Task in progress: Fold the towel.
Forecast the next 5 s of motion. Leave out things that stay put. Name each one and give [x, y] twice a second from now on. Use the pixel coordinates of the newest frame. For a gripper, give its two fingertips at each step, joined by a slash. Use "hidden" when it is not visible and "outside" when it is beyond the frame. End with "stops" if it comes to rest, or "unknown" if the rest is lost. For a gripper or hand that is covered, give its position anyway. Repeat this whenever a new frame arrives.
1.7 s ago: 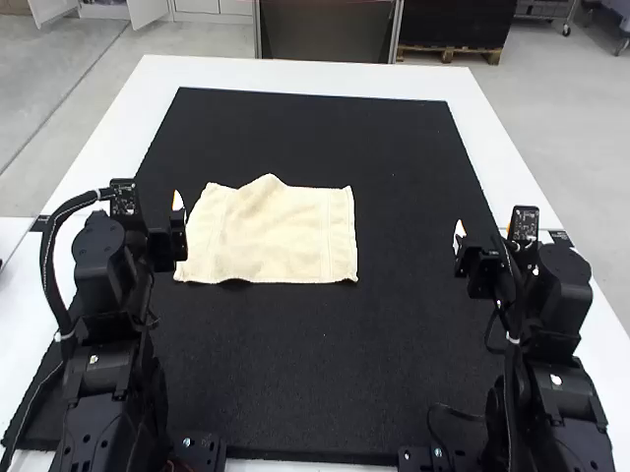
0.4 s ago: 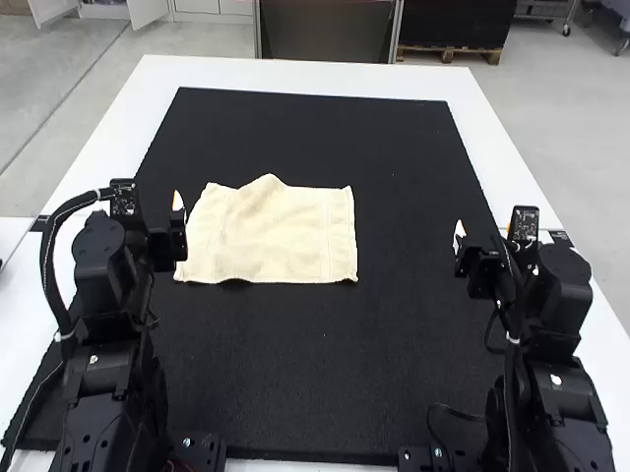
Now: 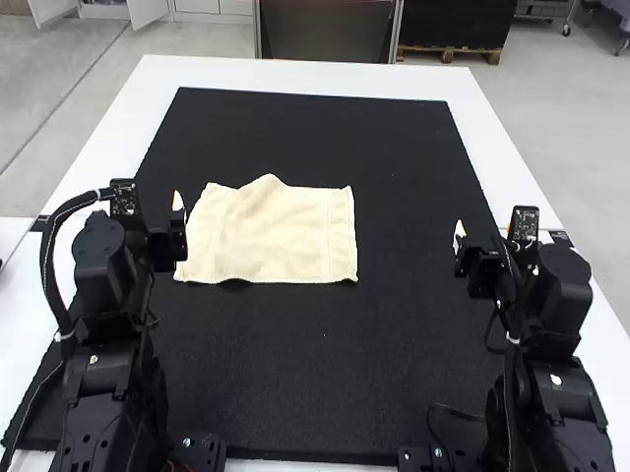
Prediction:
robot's left gripper: [123, 201]/[177, 196] [94, 143]/[157, 141] outside [108, 93]/[159, 84] [138, 183]/[180, 180] [152, 186]/[190, 187] [160, 188]/[194, 191] [173, 189]/[205, 192] [184, 191]/[215, 194] [186, 195]/[215, 198] [186, 197]/[213, 200]
robot's right gripper: [462, 223]/[512, 220] [487, 172]/[546, 169] [531, 11]/[599, 10] [475, 101]/[518, 108] [406, 162]/[441, 162] [378, 172]/[409, 170] [358, 185]/[387, 182] [350, 191]/[378, 187] [346, 194]/[373, 190] [343, 196]/[370, 192] [333, 199]/[359, 194]

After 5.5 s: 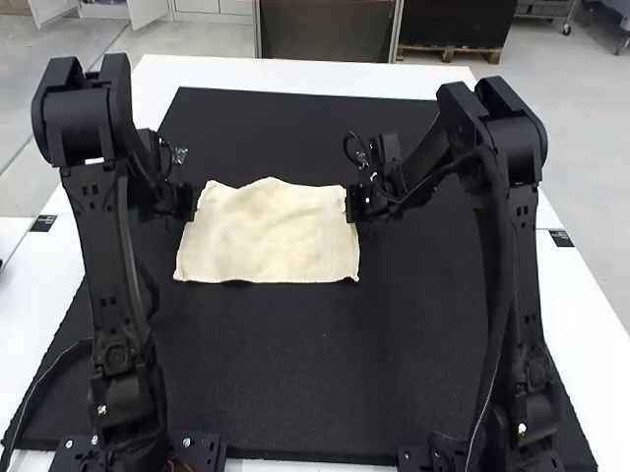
cream towel: [268, 233] [267, 233] [266, 233] [265, 232] [266, 232] [267, 232] [267, 234] [267, 241] [268, 247] stops
robot's left gripper: [198, 202]/[199, 202] [198, 202]/[198, 202] [186, 203]/[186, 203] [186, 180]/[186, 180] [190, 180]/[190, 180] [185, 188]/[185, 188] [181, 200]/[181, 200] [175, 211]/[175, 211] [176, 230]/[176, 230] [171, 239]/[177, 240] [135, 229]/[174, 228]
robot's right gripper: [343, 203]/[344, 203] [343, 203]/[343, 203] [342, 204]/[342, 204] [343, 196]/[343, 196] [349, 182]/[349, 182] [350, 188]/[350, 188] [353, 200]/[353, 200] [354, 217]/[354, 217] [357, 234]/[357, 234] [358, 243]/[365, 242] [353, 242]/[378, 241]

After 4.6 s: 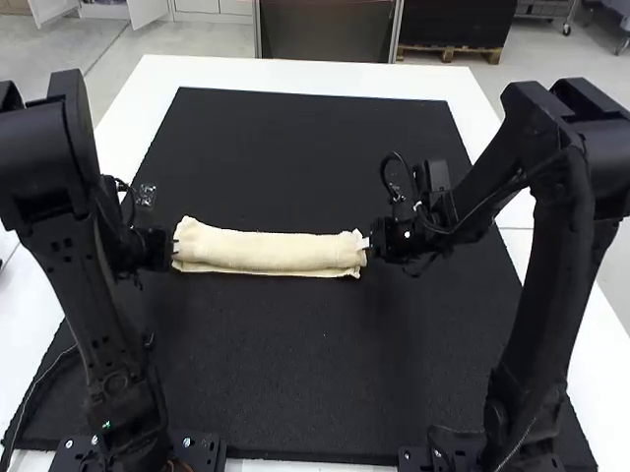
cream towel: [269, 251] [267, 251] [267, 251] [267, 251] [269, 248] [265, 242] [252, 241] [243, 240] [236, 238] [229, 239] [223, 240]
robot's left gripper: [166, 239]/[179, 240] [128, 229]/[167, 226] [123, 233]/[162, 225] [120, 212]/[159, 203] [120, 209]/[159, 199] [121, 213]/[159, 201] [121, 214]/[160, 202] [120, 211]/[159, 199] [128, 208]/[167, 197] stops
robot's right gripper: [359, 243]/[372, 242] [353, 242]/[378, 242] [345, 246]/[369, 245] [350, 251]/[351, 251] [354, 239]/[354, 239] [334, 209]/[334, 209] [281, 209]/[281, 209] [253, 209]/[253, 209] [239, 202]/[239, 202] [217, 203]/[217, 203] [209, 207]/[209, 207]

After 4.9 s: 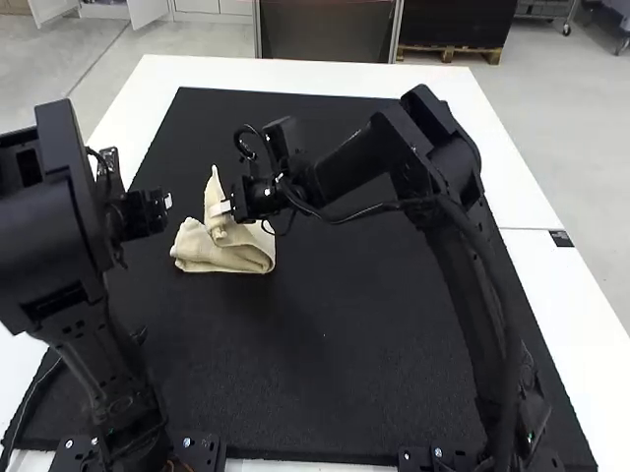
robot's left gripper: [129, 208]/[169, 195] [130, 210]/[169, 196] [128, 205]/[168, 191] [129, 205]/[168, 190] [135, 201]/[174, 186] [142, 188]/[179, 172] [167, 93]/[205, 76] outside outside [70, 16]/[142, 11] [105, 96]/[172, 118]
robot's right gripper: [211, 207]/[211, 207] [190, 199]/[206, 197] [199, 189]/[199, 189] [201, 207]/[201, 207] [207, 228]/[207, 228] [209, 212]/[209, 212] outside outside outside [587, 1]/outside [504, 115]/[572, 106]

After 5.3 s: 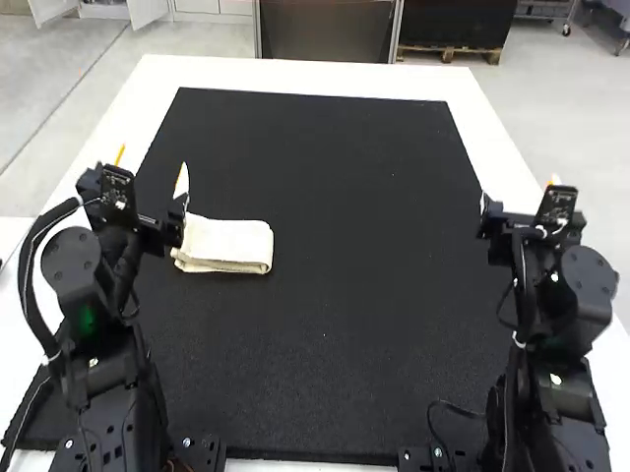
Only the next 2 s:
robot's left gripper: [127, 152]/[184, 169] [124, 194]/[170, 196] [100, 201]/[158, 197] [162, 198]/[212, 208] [150, 205]/[199, 199]
robot's right gripper: [495, 178]/[553, 180] [480, 223]/[532, 225] stops

